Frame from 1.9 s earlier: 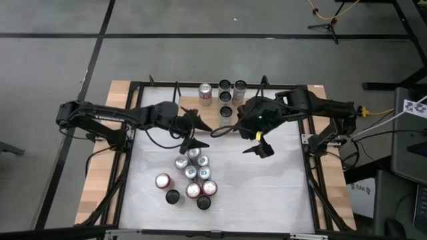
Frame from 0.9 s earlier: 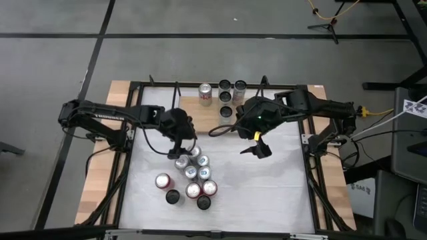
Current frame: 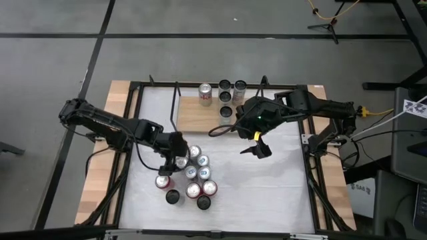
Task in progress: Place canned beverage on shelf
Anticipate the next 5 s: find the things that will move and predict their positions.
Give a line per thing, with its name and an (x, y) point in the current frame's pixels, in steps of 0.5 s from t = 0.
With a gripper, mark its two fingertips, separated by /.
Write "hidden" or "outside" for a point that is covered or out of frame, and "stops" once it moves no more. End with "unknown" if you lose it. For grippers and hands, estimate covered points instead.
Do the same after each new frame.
silver soda can: (183, 165) (183, 165) (183, 165) (183, 165) (183, 165) (183, 165) (183, 165) (183, 165) (184, 165) (184, 166) (190, 148)
robot's left gripper: (184, 155)/(181, 170) (183, 155)/(182, 171) (182, 155)/(182, 170) (183, 157)/(183, 173) (183, 159)/(183, 172) (184, 160)/(181, 173) (185, 161)/(180, 174) (186, 161)/(181, 175) (185, 161)/(181, 174) (184, 156)/(179, 170) (193, 140)/(188, 154)

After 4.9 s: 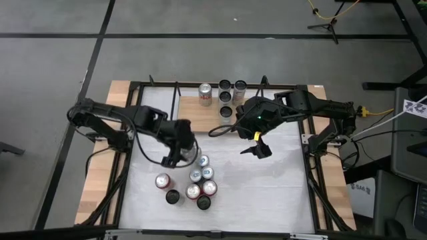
silver soda can: (189, 153) (195, 129) (203, 117) (205, 110) stops
robot's left gripper: (192, 144)/(187, 158) (197, 121)/(193, 134) (205, 111)/(201, 123) (206, 107)/(203, 118) (207, 106)/(204, 118) (207, 105)/(204, 118) (209, 103)/(206, 116) (208, 103)/(206, 116) (208, 100)/(205, 116) (206, 97)/(204, 113) (208, 102)/(206, 118)

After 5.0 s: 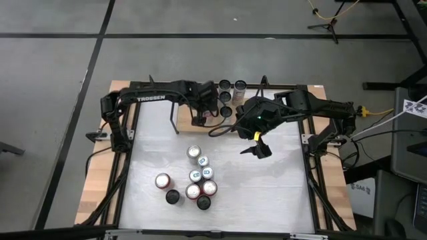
robot's left gripper: (208, 102)/(206, 118) (208, 98)/(206, 115) (206, 100)/(205, 118) (208, 123)/(206, 138) (210, 121)/(210, 132) (208, 113)/(209, 122) (208, 110)/(210, 118) (208, 113)/(210, 122) (204, 113)/(205, 123) (204, 117)/(203, 135) (202, 125)/(198, 144)
robot's right gripper: (241, 153)/(232, 132) (240, 153)/(232, 133) (241, 153)/(232, 132) (244, 153)/(235, 133) (244, 153)/(235, 133) (243, 153)/(235, 133) (243, 153)/(235, 133) (243, 153)/(235, 133) (243, 153)/(235, 133) (252, 152)/(243, 132) (246, 153)/(241, 134)

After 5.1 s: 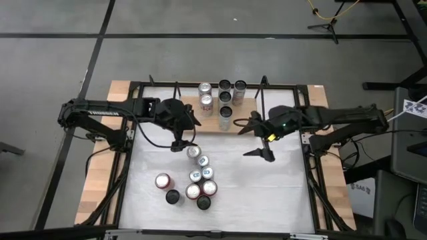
silver soda can: (195, 155) (195, 155) (195, 155) (195, 155) (195, 155) (195, 150) (195, 145) stops
robot's left gripper: (201, 127)/(197, 145) (201, 134)/(196, 152) (199, 144)/(191, 160) (199, 145)/(191, 160) (198, 145)/(193, 159) (194, 139)/(198, 150) (191, 138)/(201, 145) (191, 138)/(202, 146) (190, 138)/(203, 146) (195, 134)/(206, 143) (200, 129)/(209, 140)
robot's right gripper: (243, 154)/(238, 135) (235, 158)/(231, 139) stops

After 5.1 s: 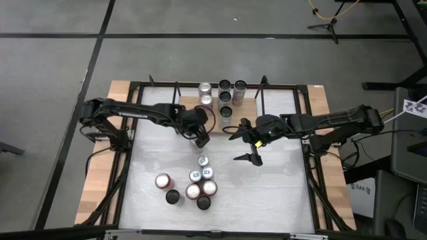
silver soda can: (196, 141) (196, 141) (196, 141) (196, 141) (196, 141) (196, 141) (196, 141) (196, 141) (198, 133) (200, 122) (205, 119)
robot's left gripper: (200, 127)/(209, 139) (205, 127)/(201, 143) (201, 131)/(194, 146) (200, 133)/(194, 148) (200, 133)/(195, 148) (198, 135)/(193, 150) (200, 136)/(195, 151) (198, 137)/(197, 149) (201, 129)/(201, 141) (200, 115)/(203, 126) (203, 109)/(207, 120)

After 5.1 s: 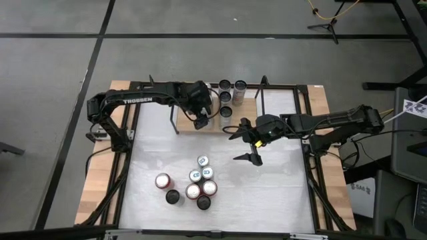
robot's left gripper: (204, 109)/(208, 119) (205, 110)/(209, 121) (205, 110)/(209, 121) (204, 109)/(208, 121) (204, 109)/(209, 121) (205, 111)/(209, 123) (205, 111)/(209, 123) (207, 101)/(212, 113) (203, 98)/(207, 113) (195, 106)/(198, 123) (190, 125)/(194, 142)

